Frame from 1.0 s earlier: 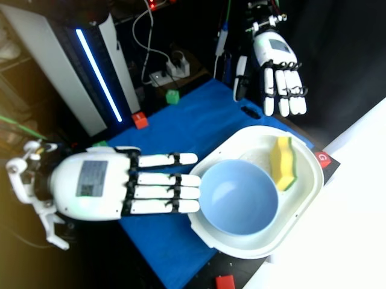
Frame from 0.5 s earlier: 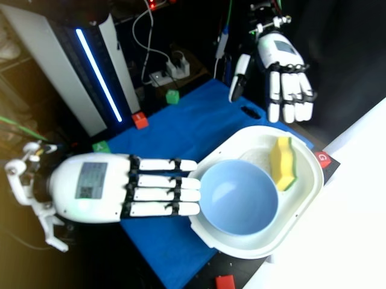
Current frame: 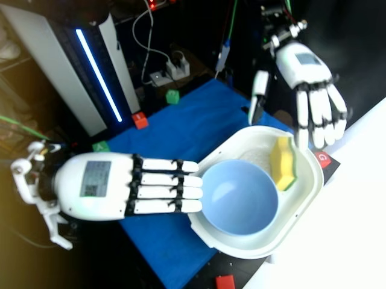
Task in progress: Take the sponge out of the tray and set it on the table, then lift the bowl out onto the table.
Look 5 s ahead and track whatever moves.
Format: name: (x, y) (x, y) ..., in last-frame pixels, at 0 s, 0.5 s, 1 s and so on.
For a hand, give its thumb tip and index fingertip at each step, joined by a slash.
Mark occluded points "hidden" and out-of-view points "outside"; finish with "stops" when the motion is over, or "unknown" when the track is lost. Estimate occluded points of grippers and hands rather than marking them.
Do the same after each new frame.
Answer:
yellow and green sponge: (283, 163) (277, 157) (260, 133) (236, 97) (227, 101) (222, 115) (217, 129) stops
light blue bowl: (238, 197) (238, 197) (239, 196) (239, 195) (239, 195) (239, 195) (239, 195) (239, 195) (240, 195) (240, 196) (242, 204)
left robot hand: (144, 167)/(198, 167) (147, 161)/(198, 166) (149, 157)/(199, 165) (151, 155)/(200, 164) (154, 158)/(202, 167) (158, 163)/(206, 170) (162, 167)/(209, 174) (185, 169)/(233, 173) (207, 172)/(256, 173) (214, 179)/(259, 181) (216, 183)/(245, 188)
right robot hand: (252, 124)/(302, 150) (263, 140)/(292, 157) (256, 122)/(273, 137) (237, 83)/(248, 99) (230, 77)/(248, 92) (226, 79)/(254, 93) (222, 81)/(260, 94) (223, 87)/(263, 98) (224, 92)/(264, 103) stops

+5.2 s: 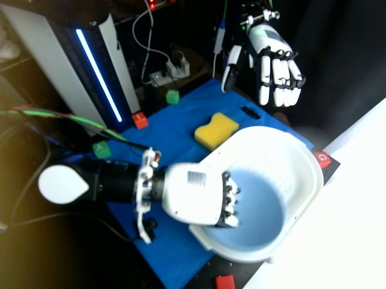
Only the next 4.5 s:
light blue bowl: (244, 210) (238, 217) (234, 201) (215, 183) (195, 164) (174, 145) stops
white perforated tray: (255, 194) (248, 201) stops
left robot hand: (216, 183)/(234, 190) (219, 178)/(239, 185) (213, 160)/(234, 163) (194, 151)/(215, 151) (172, 145)/(192, 143) (151, 138)/(169, 134) (139, 125)/(174, 120) (127, 114)/(169, 109) (110, 109)/(148, 112) (98, 110)/(134, 120)
right robot hand: (224, 92)/(264, 104) (223, 93)/(263, 106) (222, 92)/(262, 107) (223, 90)/(264, 103) (224, 87)/(265, 99) (224, 84)/(267, 95) (224, 84)/(267, 95) (222, 80)/(264, 86) (217, 69)/(264, 66) (215, 61)/(271, 56)

